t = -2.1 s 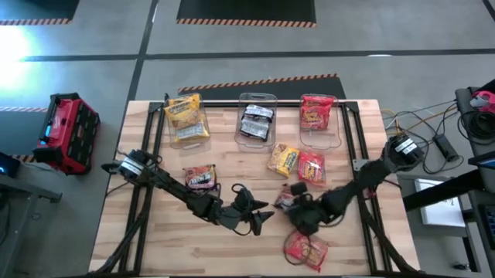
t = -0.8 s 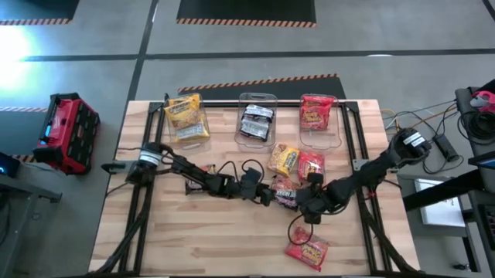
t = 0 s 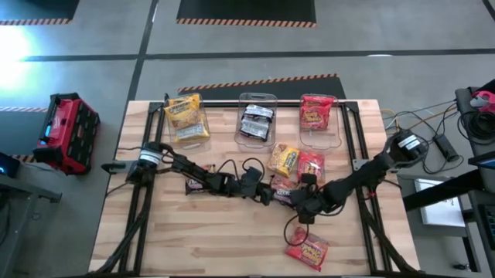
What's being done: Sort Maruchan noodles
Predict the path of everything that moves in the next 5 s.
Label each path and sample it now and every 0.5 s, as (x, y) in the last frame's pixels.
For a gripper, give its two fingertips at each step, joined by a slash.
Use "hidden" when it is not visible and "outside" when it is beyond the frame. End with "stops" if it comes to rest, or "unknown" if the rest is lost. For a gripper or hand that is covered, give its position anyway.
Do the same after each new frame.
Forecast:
black and orange noodle packet: (284, 192) (282, 192) (280, 193) (279, 192) (280, 192) (281, 192) (285, 205) (286, 209) stops
robot's left gripper: (270, 186)/(276, 190) (270, 188)/(277, 192) (265, 193)/(271, 197) (268, 189)/(274, 193) (272, 191)/(276, 194) (272, 193)/(276, 197) (284, 197)/(286, 203) (284, 202)/(285, 207) (289, 201)/(290, 207) (293, 200)/(293, 206) (293, 197)/(294, 203)
robot's right gripper: (296, 200)/(296, 196) (293, 200)/(293, 196) (293, 198)/(293, 195) (291, 199)/(292, 196) (292, 199)/(293, 194) (301, 202)/(301, 191) (302, 197)/(302, 186) (298, 207)/(298, 197) (296, 210)/(295, 199) stops

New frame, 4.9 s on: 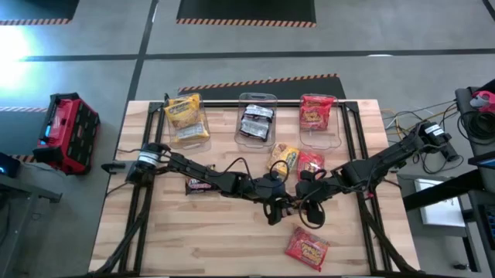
black and orange noodle packet: (289, 207) (289, 206) (292, 202) (290, 182) (285, 159) (280, 150) (277, 151) (277, 153) (278, 155) stops
robot's left gripper: (293, 198)/(294, 204) (291, 195)/(292, 203) (288, 181)/(290, 193) (272, 183)/(275, 194) (268, 178)/(273, 188) (263, 165)/(268, 175) (263, 159)/(268, 170) (267, 155)/(271, 166) (268, 153)/(272, 164) stops
robot's right gripper: (294, 209)/(294, 202) (295, 208)/(295, 202) (300, 207)/(299, 201) (298, 185)/(298, 179) (290, 166)/(290, 159) (287, 153)/(288, 146) (290, 155)/(289, 149) (287, 157)/(287, 150) (288, 157)/(287, 150) (289, 161)/(287, 154) (289, 161)/(287, 154)

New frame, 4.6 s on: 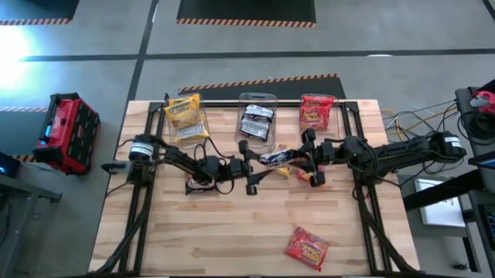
black and orange noodle packet: (278, 158) (278, 159) (277, 159) (278, 158) (280, 155) (282, 152) (276, 123) (264, 115) (258, 102) stops
robot's left gripper: (271, 156)/(274, 168) (270, 152)/(274, 163) (273, 154)/(276, 166) (276, 156)/(278, 168) (276, 159)/(277, 165) (276, 149)/(277, 154) (270, 122)/(272, 127) (263, 115)/(265, 119) (255, 101)/(257, 105) (255, 99)/(256, 104) (257, 97)/(259, 101)
robot's right gripper: (289, 161)/(288, 154) (289, 161)/(288, 154) (288, 162)/(287, 155) (287, 163)/(285, 155) (288, 163)/(287, 154) (295, 161)/(294, 147) (294, 157)/(296, 144) stops

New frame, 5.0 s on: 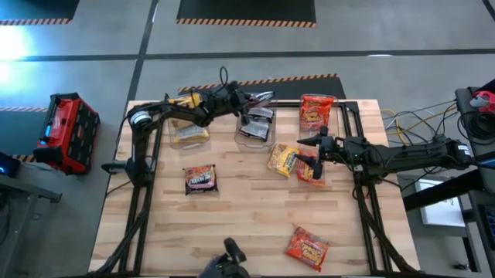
robot's left gripper: (257, 97)/(259, 101) (256, 96)/(258, 101) (254, 94)/(258, 101) (251, 92)/(255, 100) (255, 87)/(259, 95) (265, 107)/(266, 114) (283, 161)/(280, 170) (262, 184)/(265, 193) (217, 188)/(224, 194) (184, 182)/(194, 184) (188, 179)/(197, 180)
robot's right gripper: (294, 154)/(297, 142) (294, 155)/(297, 142) (294, 155)/(297, 142) (294, 155)/(297, 142) (292, 157)/(295, 144) (293, 155)/(296, 144) (295, 167)/(297, 158) stops

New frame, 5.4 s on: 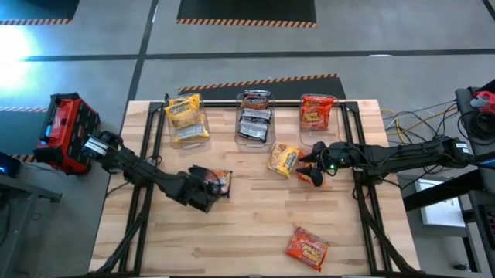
black and orange noodle packet: (215, 182) (231, 195) (231, 195) (231, 195) (231, 195) (231, 195) (232, 195) (232, 194) (237, 189) (244, 184) (251, 185)
robot's left gripper: (203, 181)/(211, 184) (223, 188)/(227, 196) (218, 187)/(224, 194) (209, 197)/(217, 201) (215, 200)/(223, 202) (217, 205)/(225, 206) (216, 207)/(224, 208) (218, 202)/(226, 203) (221, 195)/(229, 197) (230, 190)/(238, 192) (238, 189)/(244, 193)
robot's right gripper: (296, 170)/(298, 161) (296, 170)/(298, 161) (296, 170)/(298, 161) (296, 170)/(298, 161) (296, 170)/(298, 161) (296, 171)/(297, 159) (295, 170)/(297, 159) (294, 168)/(297, 159) (292, 177)/(293, 167) (281, 182)/(280, 173) (279, 181)/(277, 171)

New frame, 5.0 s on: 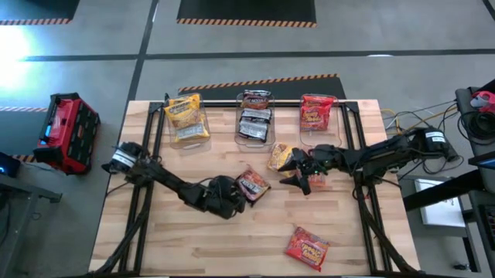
black and orange noodle packet: (251, 185) (256, 183) (259, 182) (259, 183) (259, 183) (259, 184) (259, 185) (260, 185) (260, 185) (265, 183) (264, 180)
robot's left gripper: (238, 189)/(244, 193) (243, 185)/(249, 189) (243, 185)/(249, 189) (243, 186)/(249, 191) (243, 186)/(249, 192) (244, 186)/(249, 192) (244, 186)/(249, 192) (245, 185)/(250, 191) (244, 185)/(250, 191) (247, 183)/(252, 190) (253, 182)/(258, 190)
robot's right gripper: (279, 181)/(277, 171) (278, 176)/(279, 168) (280, 180)/(283, 177) (277, 181)/(281, 179) (273, 185)/(278, 183) (270, 187)/(276, 183) (263, 189)/(269, 184) (263, 189)/(266, 185) (264, 190)/(266, 187) (271, 189)/(272, 186) (273, 185)/(272, 181)

